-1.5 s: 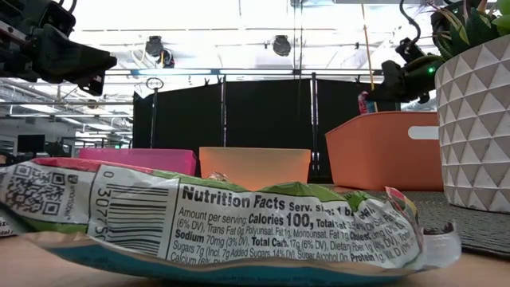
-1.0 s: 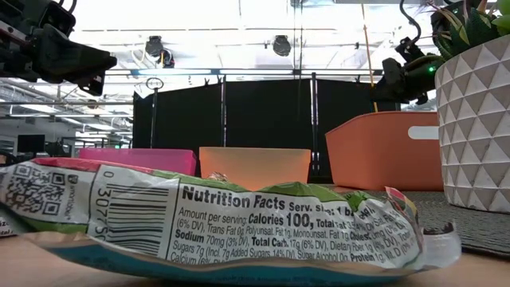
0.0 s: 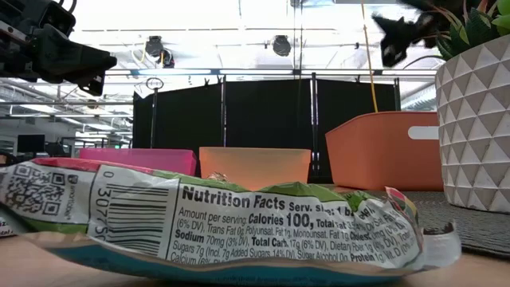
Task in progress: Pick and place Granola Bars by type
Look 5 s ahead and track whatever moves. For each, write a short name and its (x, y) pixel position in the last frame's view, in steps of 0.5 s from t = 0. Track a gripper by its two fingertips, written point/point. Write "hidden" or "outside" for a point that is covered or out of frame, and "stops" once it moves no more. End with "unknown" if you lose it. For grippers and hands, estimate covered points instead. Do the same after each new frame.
green and red granola bar: (225, 223) (225, 223) (225, 223) (225, 223) (225, 223) (225, 223) (225, 223) (227, 224) (239, 231) (250, 237) (269, 239)
robot's left gripper: (114, 60)/(109, 56) (115, 31)/(110, 27) (115, 28)/(109, 24) (114, 24)/(109, 19) (122, 32)/(118, 27) (126, 42)/(125, 41) (133, 7)/(132, 6) outside (37, 192)/outside (91, 185)/(31, 185) (125, 179)/(86, 188)
robot's right gripper: (393, 13)/(374, 30) (406, 31)/(387, 43) (460, 7)/(433, 19) (439, 47)/(424, 53) stops

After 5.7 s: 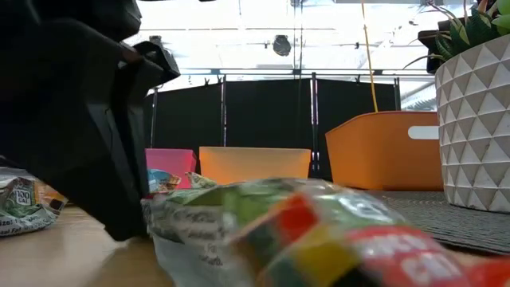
green and red granola bar: (303, 239) (201, 191) (260, 6) (308, 33) (294, 30) (222, 54) (244, 52) (266, 51) (295, 58) (323, 65) (330, 69)
robot's left gripper: (141, 215)/(136, 219) (178, 70)/(178, 70) outside outside (271, 15)/(271, 15) (210, 34)/(210, 34) (216, 32)/(216, 32) (258, 35)/(258, 35) (294, 41)/(294, 41) (314, 41)/(314, 41) (314, 44)/(314, 44)
robot's right gripper: (439, 49)/(424, 55) (439, 50)/(424, 56) (439, 50)/(424, 56) (439, 45)/(424, 52) (438, 40)/(423, 48) (426, 26)/(415, 36) (364, 60)/(363, 66) (322, 63)/(321, 70) (323, 52)/(319, 61) (322, 54)/(319, 62) (320, 59)/(320, 60)

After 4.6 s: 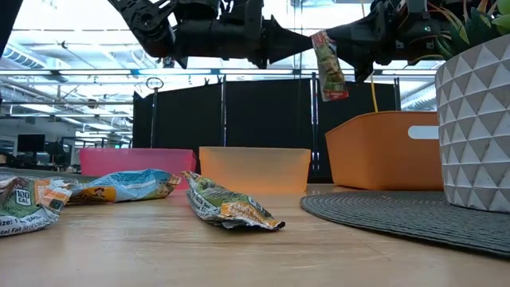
green and red granola bar: (329, 66) (330, 70) (331, 66) (355, 58) (371, 54) (382, 55) (395, 56) (398, 63) (394, 71) (394, 77) (395, 84)
robot's left gripper: (314, 39)/(314, 39) (314, 44)/(314, 44) (292, 33)/(292, 30) (216, 42)/(214, 38) (164, 62)/(161, 58) (148, 88)/(146, 85) (137, 90)/(135, 87) stops
robot's right gripper: (322, 55)/(319, 63) (320, 59)/(320, 60) (328, 59)/(328, 59) (354, 58)/(354, 58) (373, 49)/(373, 49) (380, 50)/(380, 50) (403, 51)/(403, 51) (402, 63)/(402, 63) (399, 66)/(399, 66) (401, 70)/(401, 70) (401, 76)/(401, 76)

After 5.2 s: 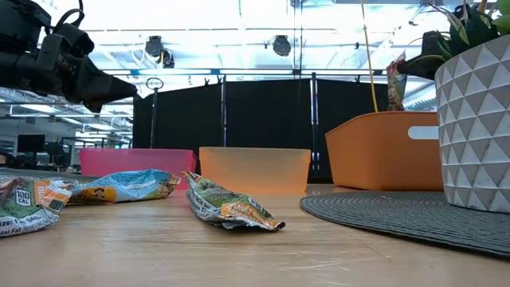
green and red granola bar: (396, 87) (392, 70) (394, 80) (387, 113) hidden hidden hidden hidden hidden hidden hidden
robot's right gripper: (403, 80)/(403, 80) (396, 64)/(396, 64) (392, 71)/(392, 71) (383, 119)/(383, 119) (384, 132)/(384, 132) (384, 132)/(384, 132) (384, 132)/(384, 132) (383, 132)/(384, 132) (379, 129)/(384, 130) (360, 83)/(357, 89) (382, 61)/(372, 68)

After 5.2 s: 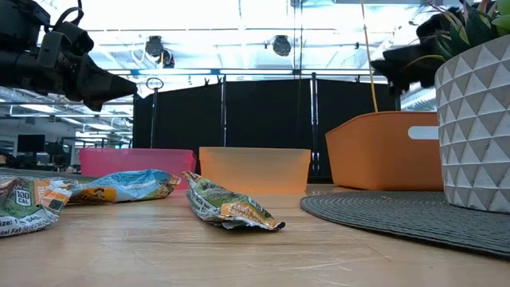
robot's left gripper: (137, 88)/(135, 85) (137, 86)/(136, 83) (137, 84)/(136, 81) (139, 73)/(136, 68) (137, 85)/(134, 79) (113, 65)/(113, 64) outside outside outside outside outside
robot's right gripper: (379, 75)/(371, 81) (392, 61)/(383, 67) (395, 84)/(390, 89) (389, 109)/(387, 112) stops

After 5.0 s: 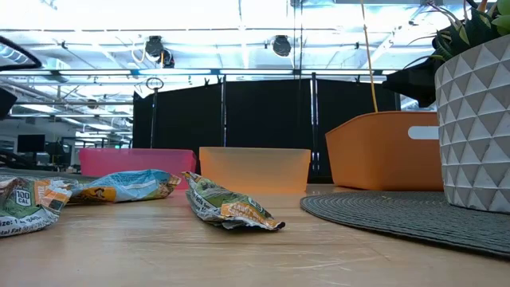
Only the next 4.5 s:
green and dark brown granola bar: hidden hidden hidden hidden (95, 93) (118, 76) (136, 61) (142, 111) (131, 150) hidden
robot's left gripper: outside outside outside (42, 118)/(43, 118) (128, 69)/(128, 69) (120, 68)/(120, 67) (142, 42)/(142, 42) (153, 95)/(153, 95) (141, 146)/(141, 146) (117, 158)/(117, 158)

